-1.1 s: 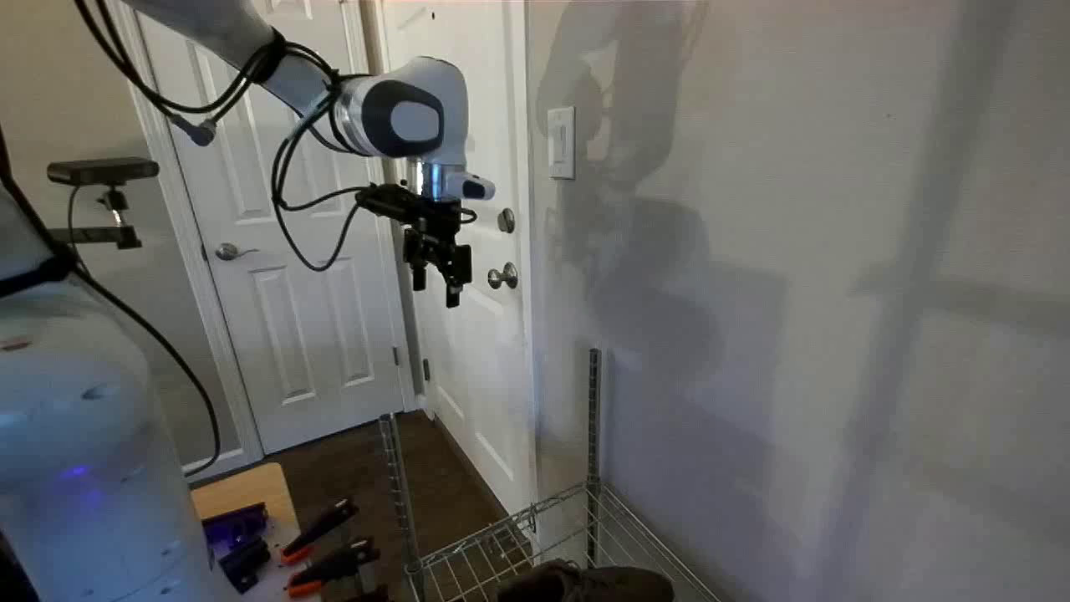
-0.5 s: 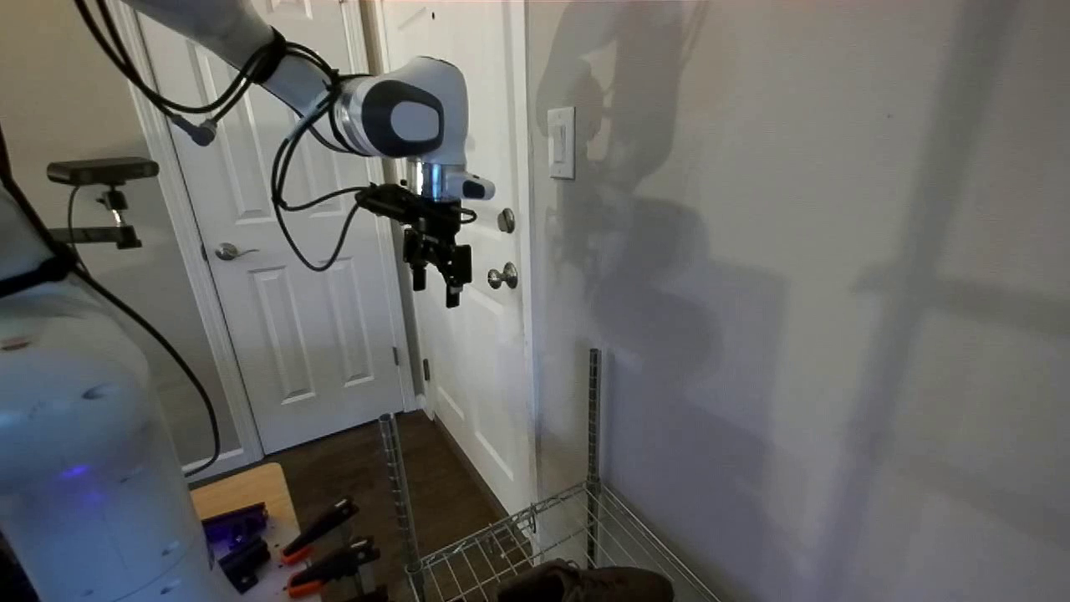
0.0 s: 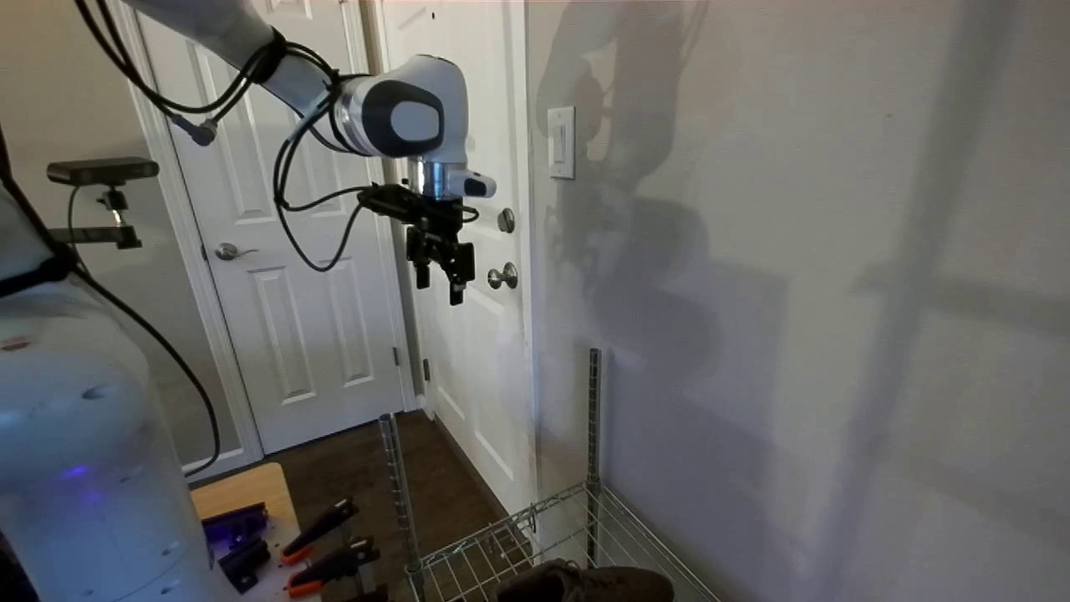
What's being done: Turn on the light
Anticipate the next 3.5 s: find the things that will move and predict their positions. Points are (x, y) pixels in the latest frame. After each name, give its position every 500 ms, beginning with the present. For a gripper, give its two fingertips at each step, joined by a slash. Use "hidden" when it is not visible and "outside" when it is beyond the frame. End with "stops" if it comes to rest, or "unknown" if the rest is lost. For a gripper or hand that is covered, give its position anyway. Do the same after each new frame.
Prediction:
robot gripper: (423, 288)/(456, 303) (465, 263)/(485, 270) (500, 232)/(503, 235) (520, 199)/(522, 202) (531, 170)/(532, 174) (539, 145)/(541, 148) (546, 136)/(548, 140) (555, 132)/(557, 135)

